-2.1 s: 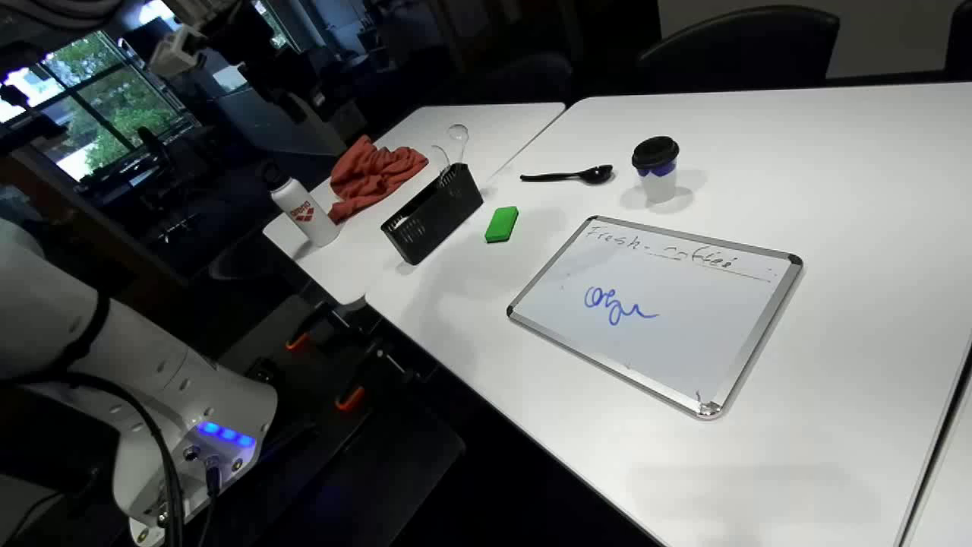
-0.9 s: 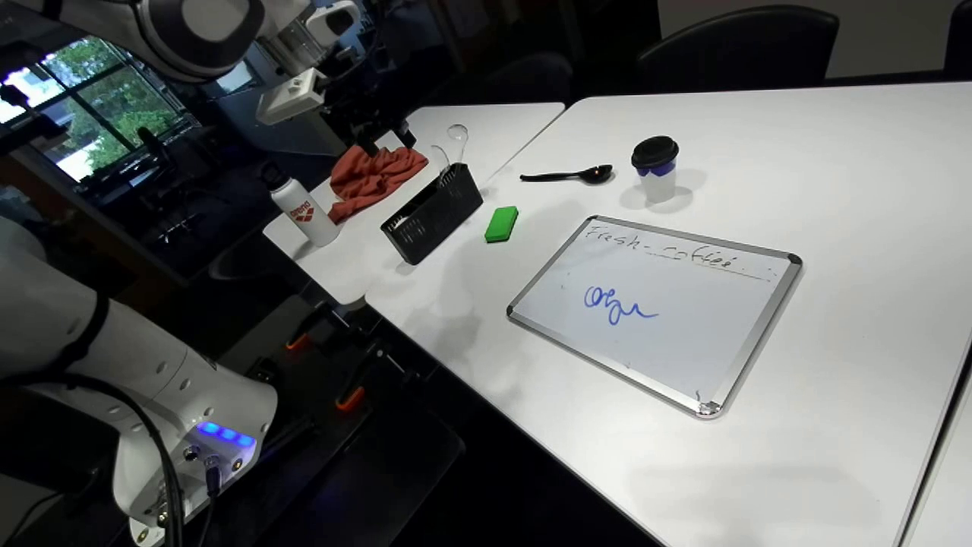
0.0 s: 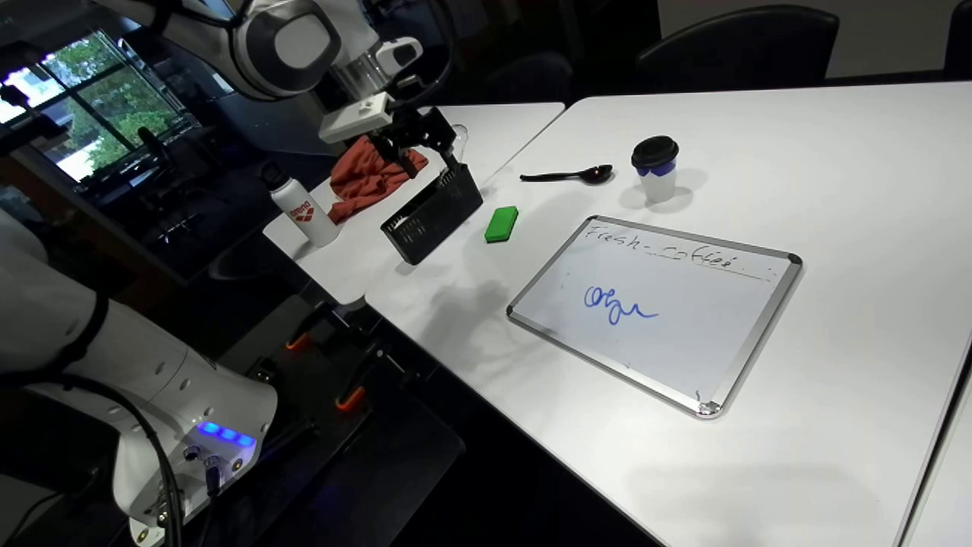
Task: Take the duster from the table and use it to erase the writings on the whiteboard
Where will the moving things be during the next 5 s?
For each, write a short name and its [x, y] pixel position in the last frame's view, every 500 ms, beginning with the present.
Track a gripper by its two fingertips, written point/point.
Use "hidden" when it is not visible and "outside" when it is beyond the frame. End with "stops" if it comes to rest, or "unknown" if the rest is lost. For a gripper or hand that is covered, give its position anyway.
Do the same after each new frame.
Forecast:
gripper: [454, 166]/[418, 175] [469, 171]/[434, 179] [490, 181]/[455, 188] [505, 187]/[470, 194] [509, 197]/[474, 203] [512, 204]/[478, 211] [516, 208]/[482, 215] [517, 209]/[484, 217] [519, 211]/[485, 219] [519, 214]/[490, 220] [517, 216]/[497, 220]

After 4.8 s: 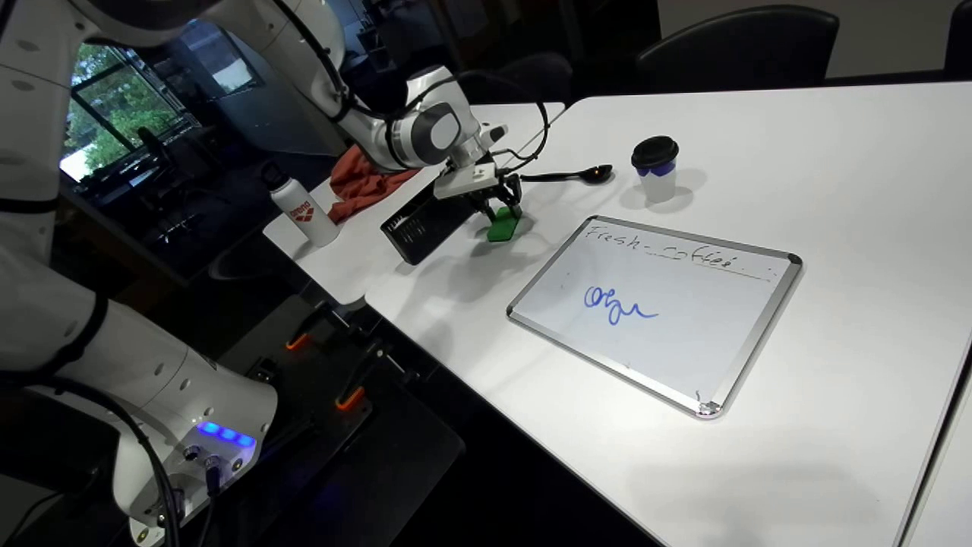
green whiteboard eraser: [504, 223] [514, 222] [523, 221] [541, 239] [551, 263] [561, 272] [573, 275] [581, 278] [585, 280] [592, 285] [602, 294]
gripper: [516, 216]/[496, 220] [521, 211]/[501, 214] [535, 208]/[514, 209] [558, 231]/[535, 229] [570, 262]/[546, 256] [572, 264]/[548, 257] [591, 268]/[566, 261] [600, 274]/[575, 268] [603, 274]/[578, 268] [610, 281]/[585, 274] [620, 289]/[595, 280]

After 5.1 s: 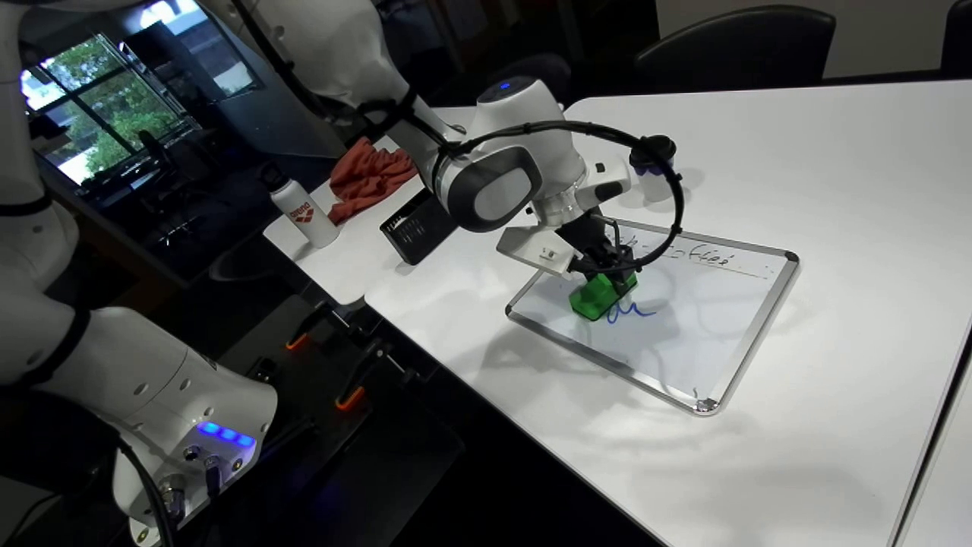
green whiteboard eraser: [603, 295] [624, 309] [642, 321] [652, 328] [626, 287] [580, 213] [529, 200] [501, 212] [498, 234] [499, 243] [500, 245]
gripper: [622, 290]/[596, 281] [642, 305]/[616, 293] [673, 329]/[646, 313] [676, 332]/[648, 315] [660, 288]/[631, 273] [593, 186]/[565, 184] [533, 176]/[509, 181] [511, 200]/[489, 209] [505, 226]/[484, 234] [514, 229]/[484, 240] [517, 213]/[481, 228]

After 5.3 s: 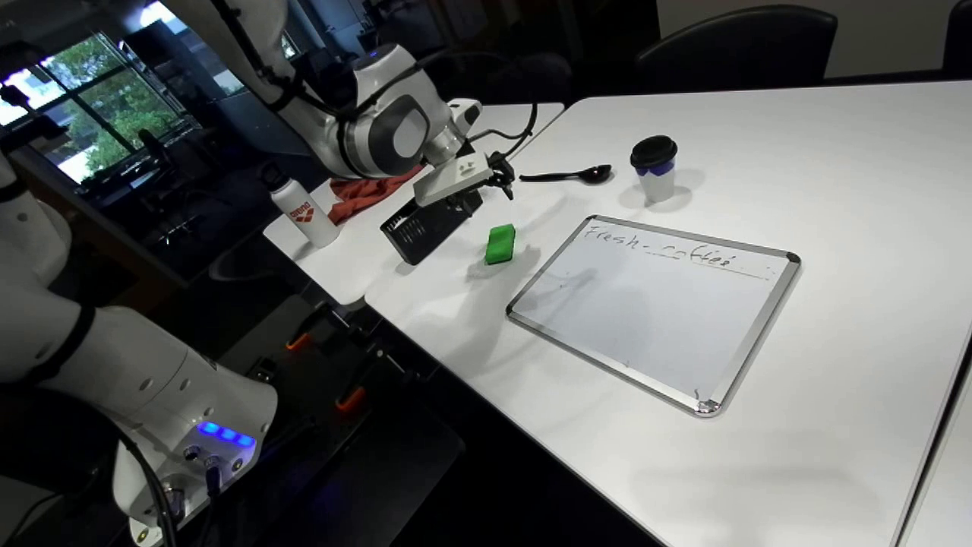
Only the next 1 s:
gripper: [510, 197]/[473, 213] [493, 170]/[455, 187] [492, 158]/[452, 176]

